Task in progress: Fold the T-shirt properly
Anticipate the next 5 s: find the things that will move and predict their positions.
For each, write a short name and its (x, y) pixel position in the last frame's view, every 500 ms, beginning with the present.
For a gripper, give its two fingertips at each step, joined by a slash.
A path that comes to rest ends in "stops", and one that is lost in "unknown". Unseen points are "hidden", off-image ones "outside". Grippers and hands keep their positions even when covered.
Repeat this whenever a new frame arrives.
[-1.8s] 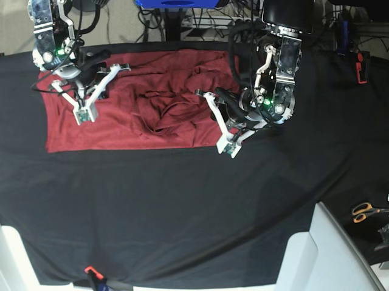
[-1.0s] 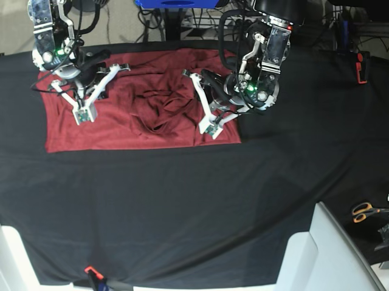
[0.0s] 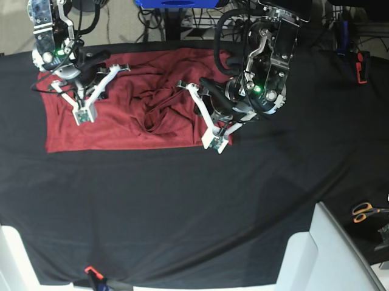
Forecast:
robot's left gripper: (198, 110)/(197, 110) (202, 94)/(202, 94) (186, 83)/(186, 83) (155, 85)/(154, 85) (151, 113)/(151, 113) (185, 85)/(185, 85) (174, 79)/(174, 79) (140, 76)/(140, 75) (300, 98)/(300, 98) (334, 47)/(333, 47) (337, 53)/(337, 53)
robot's right gripper: (106, 100)/(106, 100) (107, 100)/(106, 100) (107, 100)/(106, 100) (107, 100)/(106, 100) (107, 101)/(106, 101) (106, 101)/(106, 101) (106, 101)/(106, 101) (106, 101)/(106, 101) (138, 116)/(137, 117) (168, 125)/(138, 139) (184, 107)/(181, 108)

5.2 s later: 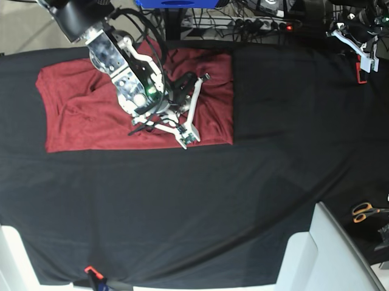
robot's left gripper: (336, 52)/(336, 52) (336, 51)/(336, 51) (336, 52)/(336, 52) (336, 52)/(336, 52) (334, 48)/(334, 48) (334, 54)/(334, 54) (324, 53)/(324, 53) (324, 53)/(324, 53) (324, 53)/(324, 53) (326, 54)/(326, 54) (323, 52)/(323, 52)
robot's right gripper: (186, 109)/(186, 109) (176, 124)/(175, 124) (148, 145)/(148, 145) (171, 151)/(148, 160) (159, 148)/(140, 154) (149, 151)/(147, 151) (140, 144)/(138, 145) (134, 146)/(128, 146) (139, 134)/(118, 136) (133, 73)/(113, 76) (152, 57)/(133, 60)

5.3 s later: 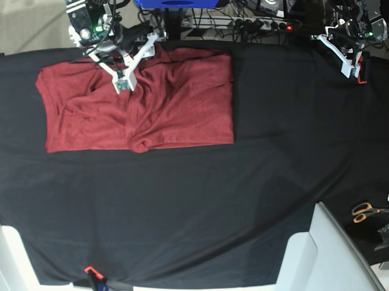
robot's right gripper: (151, 60)/(132, 63) (143, 66)/(139, 66) (141, 65)/(140, 65) (139, 85)/(138, 85) (132, 96)/(131, 96) (131, 77)/(130, 77) (133, 71)/(117, 72) (137, 87)/(119, 88) (142, 80)/(141, 80) (141, 70)/(140, 70) (136, 86)/(135, 86)

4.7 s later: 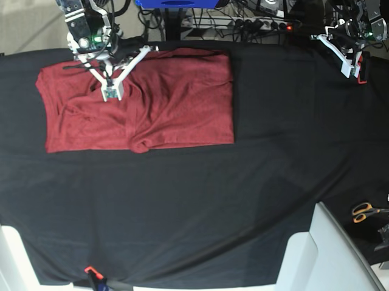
robot's left gripper: (323, 52)/(323, 52) (323, 52)/(323, 52) (323, 52)/(323, 52) (300, 83)/(300, 83) (316, 61)/(316, 61) (332, 61)/(332, 61) (331, 70)/(331, 70) (329, 70)/(329, 70) stops
robot's right gripper: (130, 70)/(129, 70) (169, 80)/(169, 80) (213, 71)/(212, 71) (220, 74)/(220, 75) (212, 69)/(211, 69) (203, 69)/(202, 69) (167, 135)/(164, 135) (48, 138)/(25, 130) (44, 111)/(28, 100) (86, 113)/(67, 107) (95, 105)/(81, 102)

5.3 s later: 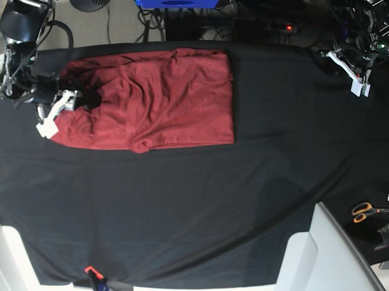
dark red T-shirt: (146, 100) (157, 99) (171, 99) (186, 99) (190, 99) stops
robot's left gripper: (328, 69)/(328, 69) (327, 69)/(327, 69) (327, 70)/(327, 70) (327, 70)/(327, 70) (328, 70)/(328, 70) (332, 61)/(332, 61) stops
robot's right gripper: (97, 105)/(85, 102) (94, 106)/(93, 106) (134, 104)/(133, 105) (174, 110)/(173, 110) (196, 103)/(194, 104) (186, 106)/(185, 107) (199, 105)/(197, 105) (207, 100)/(186, 105) (228, 85)/(207, 96) (232, 70)/(213, 84) (256, 66)/(238, 82)

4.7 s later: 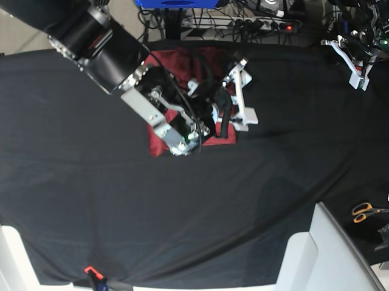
robot's left gripper: (332, 62)/(332, 62) (332, 62)/(332, 62) (332, 63)/(332, 63) (332, 64)/(332, 64) (332, 63)/(332, 63) (332, 63)/(332, 63) (332, 63)/(332, 63) (325, 73)/(325, 73) (294, 97)/(271, 88) (254, 80)/(235, 74) (240, 91)/(222, 88)
robot's right gripper: (243, 65)/(225, 80) (246, 99)/(229, 111) (162, 105)/(162, 105) (172, 92)/(171, 92) (181, 102)/(181, 102) (202, 127)/(202, 127) (232, 140)/(231, 140) (149, 119)/(149, 119) (122, 106)/(122, 106) (120, 105)/(120, 105) (91, 105)/(91, 105)

